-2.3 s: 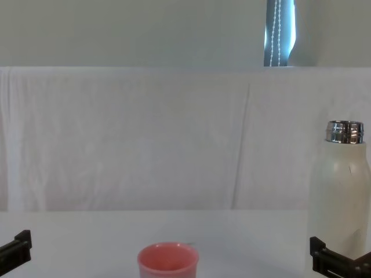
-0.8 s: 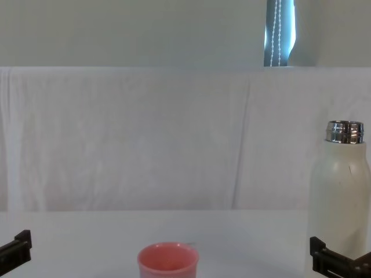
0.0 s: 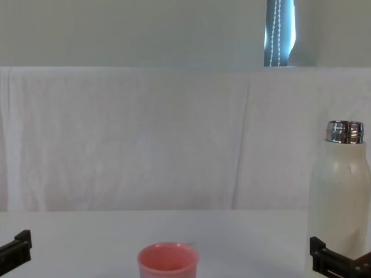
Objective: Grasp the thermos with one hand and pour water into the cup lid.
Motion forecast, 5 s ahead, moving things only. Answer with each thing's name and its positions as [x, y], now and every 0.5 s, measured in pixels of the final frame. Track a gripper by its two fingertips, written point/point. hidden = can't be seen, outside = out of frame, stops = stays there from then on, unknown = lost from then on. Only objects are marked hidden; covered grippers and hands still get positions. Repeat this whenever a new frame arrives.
robot's right gripper: [313, 232]/outside [312, 232]/outside [313, 232]/outside [317, 226]/outside [321, 224]/outside [321, 216]/outside [316, 210]/[370, 207] [312, 206]/[365, 205] [308, 205]/[361, 204] stops

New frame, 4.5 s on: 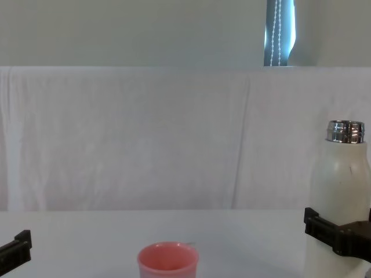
white thermos with steel neck: [339, 215] [336, 210] [331, 201] [319, 189] [299, 184] [279, 187] [271, 197] [266, 210] [263, 221] [262, 226] [262, 222]
robot's right gripper: [309, 205]/[360, 205] [309, 205]/[359, 204] [301, 187]/[351, 184] [291, 182]/[341, 170] [268, 187]/[314, 157] [248, 199]/[284, 156] [244, 212]/[273, 163] [244, 232]/[268, 180] [243, 249]/[262, 194] [242, 255]/[257, 199] [243, 250]/[255, 194]

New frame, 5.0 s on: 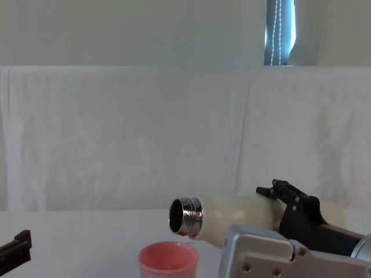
white thermos with steel neck: [262, 222] [261, 221] [262, 217] [263, 214] [265, 210] [267, 206] [266, 205] [266, 204] [264, 204] [264, 204] [259, 204]
robot's right gripper: [243, 250]/[255, 194] [244, 249]/[253, 193] [245, 245]/[253, 189] [247, 242]/[254, 187] [250, 239]/[255, 184] [251, 235]/[256, 180] [252, 234]/[258, 179] [250, 233]/[254, 178] [249, 233]/[253, 178] [249, 232]/[255, 177] [241, 231]/[252, 175]

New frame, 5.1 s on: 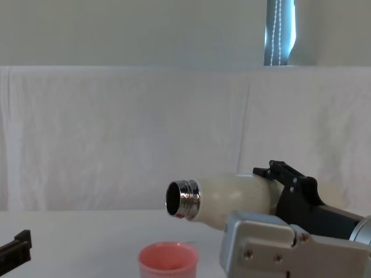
white thermos with steel neck: [258, 203] [259, 193] [261, 182] [272, 175] [305, 174] [328, 172] [332, 187] [334, 198] [335, 204] [336, 212] [337, 219]
robot's right gripper: [240, 231]/[251, 175] [235, 221]/[253, 167] [235, 205]/[261, 154] [243, 190]/[276, 144] [276, 186]/[320, 145] [293, 178]/[344, 146] [304, 185]/[357, 165] [298, 194]/[350, 177] [302, 197]/[353, 184] [307, 205]/[358, 195] [306, 213]/[356, 204]

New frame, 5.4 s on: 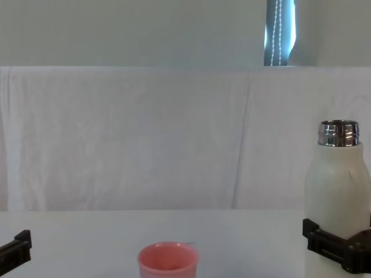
white thermos with steel neck: [339, 225] [339, 225] [340, 226] [339, 226] [342, 227] [344, 228] [346, 228] stops
robot's right gripper: [306, 215]/[356, 207] [307, 216]/[356, 208] [306, 216]/[357, 207] [306, 216]/[358, 207] [307, 216]/[359, 208] [312, 217]/[365, 209] [316, 220]/[370, 212] [321, 224]/outside [331, 231]/outside [344, 240]/outside [320, 261]/outside

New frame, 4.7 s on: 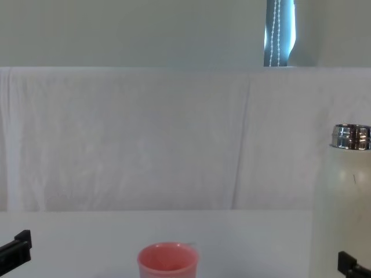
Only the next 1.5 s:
robot's right gripper: [341, 246]/outside [304, 267]/[363, 251] [285, 269]/[342, 254] [278, 270]/[335, 255]

